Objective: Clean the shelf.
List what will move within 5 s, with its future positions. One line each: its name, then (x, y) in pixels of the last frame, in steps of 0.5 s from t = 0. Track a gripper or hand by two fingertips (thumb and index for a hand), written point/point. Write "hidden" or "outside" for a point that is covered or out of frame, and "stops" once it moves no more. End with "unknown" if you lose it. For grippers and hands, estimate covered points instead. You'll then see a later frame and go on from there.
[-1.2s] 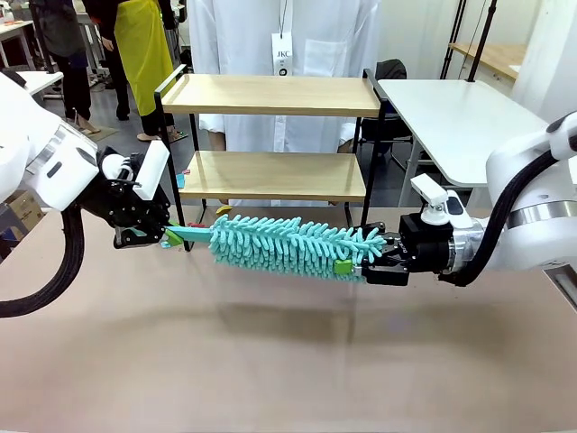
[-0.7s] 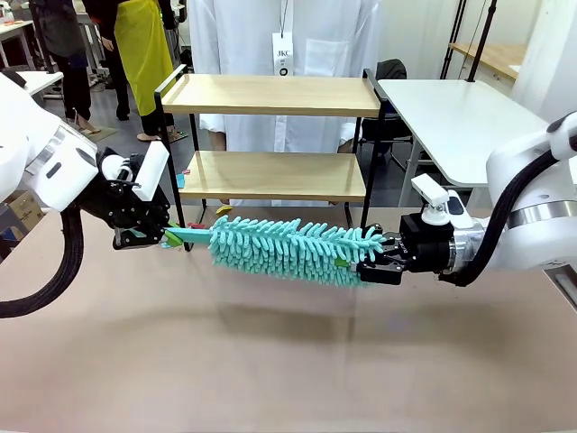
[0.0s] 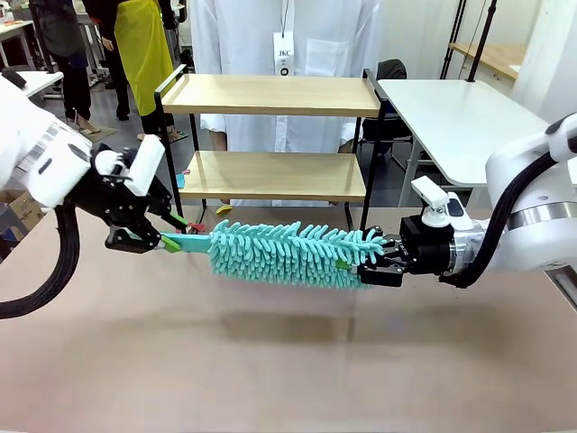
teal microfiber duster: (261, 253) (261, 254) (261, 254) (283, 194) (355, 67) (409, 93) (463, 120) (506, 142) (503, 151) (500, 159) (498, 162)
hand on the right: (333, 188)/(334, 203) (333, 188)/(334, 203) (333, 188)/(334, 203) (333, 188)/(334, 203) (333, 188)/(334, 203) (333, 188)/(334, 203) (333, 188)/(334, 203) (333, 187)/(334, 203) (335, 185)/(336, 200) (337, 183)/(338, 198) (365, 169)/(362, 184)
robot's left gripper: (170, 256)/(184, 216) (130, 222)/(144, 178) (50, 233)/(71, 187) stops
robot's right gripper: (328, 257)/(330, 263) (328, 257)/(330, 263) (328, 257)/(330, 263) (346, 207)/(347, 212) (437, 46)/(436, 50) outside (573, 91)/(567, 90) (526, 166)/(521, 165) (521, 173)/(516, 172) stops

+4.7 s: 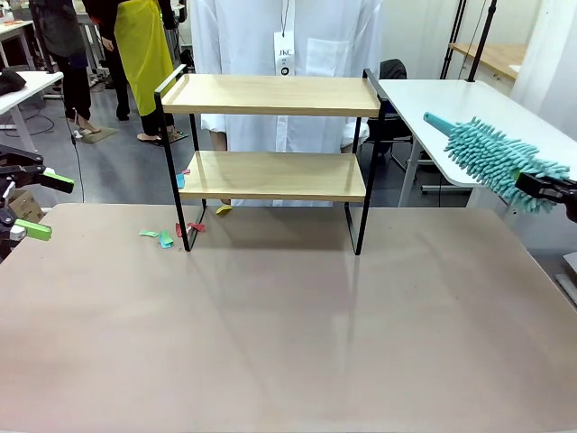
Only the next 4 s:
teal microfiber duster: (499, 162) (498, 162) (498, 162) (499, 157) (497, 159) (499, 163) (483, 165) (462, 167) hidden
hand on the left: (231, 187)/(227, 202) (231, 187)/(228, 202) (232, 187)/(228, 202) (232, 187)/(229, 202) (238, 185)/(233, 201) (244, 183)/(240, 200) (241, 185)/(238, 201) (236, 188)/(234, 203) (229, 189)/(228, 205)
hand on the right: (337, 182)/(339, 197) (384, 160)/(378, 175) (430, 137)/(417, 153) (458, 119)/(439, 137) (459, 121)/(439, 138) (463, 125)/(442, 142) (445, 136)/(428, 151) (421, 150)/(409, 161) outside
robot's right gripper: (521, 174)/(515, 173) (521, 174)/(515, 173) (521, 174)/(515, 173) (530, 166)/(516, 163) outside outside outside stops

